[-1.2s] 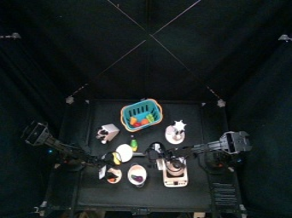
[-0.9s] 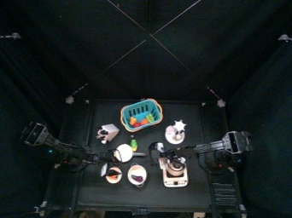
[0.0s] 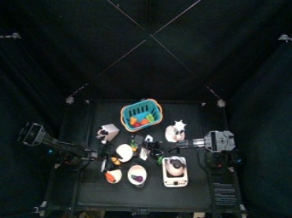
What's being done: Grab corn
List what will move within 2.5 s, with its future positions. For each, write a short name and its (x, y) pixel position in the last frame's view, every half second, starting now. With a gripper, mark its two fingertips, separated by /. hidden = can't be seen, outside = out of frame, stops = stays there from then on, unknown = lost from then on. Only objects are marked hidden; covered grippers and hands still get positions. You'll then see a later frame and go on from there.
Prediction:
green toy bottle: (134, 143) (134, 143) (134, 143) (135, 143) (138, 143) (136, 133)
robot's right gripper: (135, 153)/(138, 144) (130, 146)/(135, 138) (133, 146)/(139, 139) (134, 147)/(138, 141) (142, 150)/(146, 143) (139, 134)/(143, 126)

